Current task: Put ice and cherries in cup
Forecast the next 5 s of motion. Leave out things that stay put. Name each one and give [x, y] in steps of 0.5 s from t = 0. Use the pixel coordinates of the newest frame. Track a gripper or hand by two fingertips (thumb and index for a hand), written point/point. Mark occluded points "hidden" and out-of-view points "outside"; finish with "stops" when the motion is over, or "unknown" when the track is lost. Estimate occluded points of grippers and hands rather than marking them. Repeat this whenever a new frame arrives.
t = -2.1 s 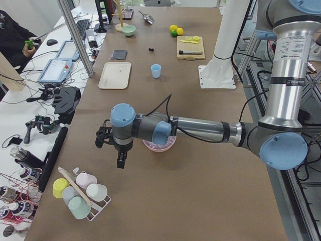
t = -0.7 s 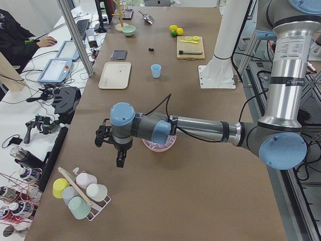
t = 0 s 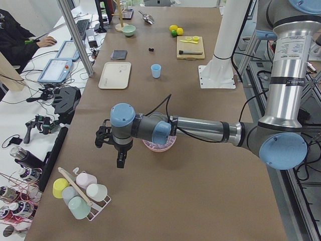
robot's left gripper: [122, 165]/[126, 148] [122, 165]/[126, 148] [122, 164]/[126, 146] [120, 152]/[125, 135] [128, 152]/[133, 135] [139, 141]/[143, 125] [147, 131]/[148, 117] [153, 138]/[154, 125] [157, 141]/[158, 131] [160, 141]/[160, 132] [161, 142]/[161, 134]

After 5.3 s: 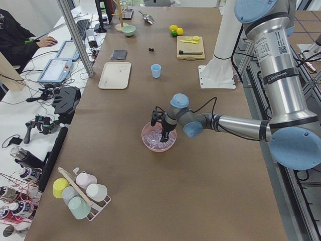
clear ice cube: [163, 142] [162, 140] [161, 138] [156, 116] [148, 87] [146, 69] [151, 64] [154, 64] [155, 66] hidden hidden
person's hand: [52, 45]/[57, 42] [52, 45]/[57, 42] [52, 45]/[57, 42] [51, 44]/[56, 41] [51, 43]/[55, 40] [50, 43]/[54, 40] outside outside outside outside [6, 14]/[8, 11]
robot's left gripper: [161, 142]/[162, 134] [162, 141]/[162, 136] [160, 139]/[161, 135] [150, 130]/[151, 126] [139, 98]/[140, 94] [147, 65]/[148, 63] [150, 65]/[151, 62] [154, 64]/[155, 62] [155, 66]/[155, 63] [155, 67]/[155, 65] [154, 69]/[156, 60]

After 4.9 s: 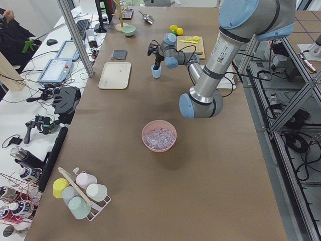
person's hand: [6, 14]/[8, 11] outside outside outside outside [16, 24]/[21, 26] [21, 35]/[26, 37] [26, 49]/[31, 49] [29, 54]/[34, 54] stops
robot's left gripper: [155, 68]/[156, 63] [154, 70]/[156, 60] [148, 73]/[152, 64] [140, 91]/[145, 82] [135, 124]/[142, 114] [133, 139]/[141, 128] [140, 137]/[146, 125] [146, 138]/[151, 127] [149, 138]/[154, 130] [150, 141]/[155, 132] [152, 143]/[156, 135]

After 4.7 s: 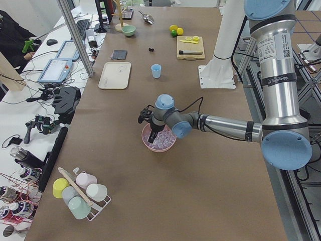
clear ice cube: [152, 146] [152, 146] [152, 146] [152, 146] [152, 146] [152, 145] [152, 142] [152, 140] [149, 129] [143, 110] [139, 94]
robot's left gripper: [151, 142]/[155, 134] [152, 143]/[156, 135] [153, 144]/[157, 137] [154, 145]/[157, 138] [154, 145]/[157, 139] [154, 145]/[157, 139] [154, 143]/[156, 140] [153, 141]/[155, 138] [154, 138]/[156, 135] [145, 120]/[147, 117] [140, 90]/[141, 87]

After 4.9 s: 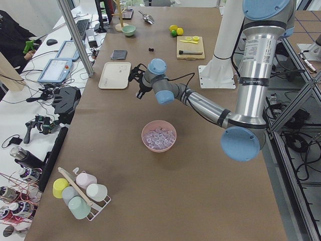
clear ice cube: [138, 97] [144, 85] [149, 73] [154, 63] hidden hidden hidden hidden hidden hidden hidden
robot's left gripper: [139, 98]/[141, 95] [145, 72]/[146, 69] [153, 62]/[154, 60] [155, 65]/[156, 62] [157, 66]/[158, 63] [156, 66]/[159, 57] [152, 64]/[155, 56] [147, 81]/[150, 72] [146, 105]/[151, 95] [148, 135]/[152, 123] [151, 142]/[155, 129]

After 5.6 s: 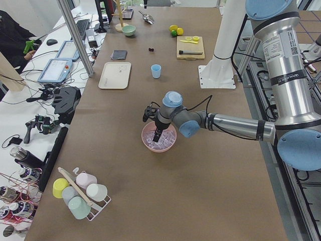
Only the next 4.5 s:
robot's left gripper: [154, 141]/[159, 129] [157, 141]/[161, 131] [160, 143]/[164, 134] [161, 144]/[165, 135] [163, 145]/[166, 136] [163, 145]/[166, 138] [164, 146]/[166, 139] [165, 146]/[167, 139] stops

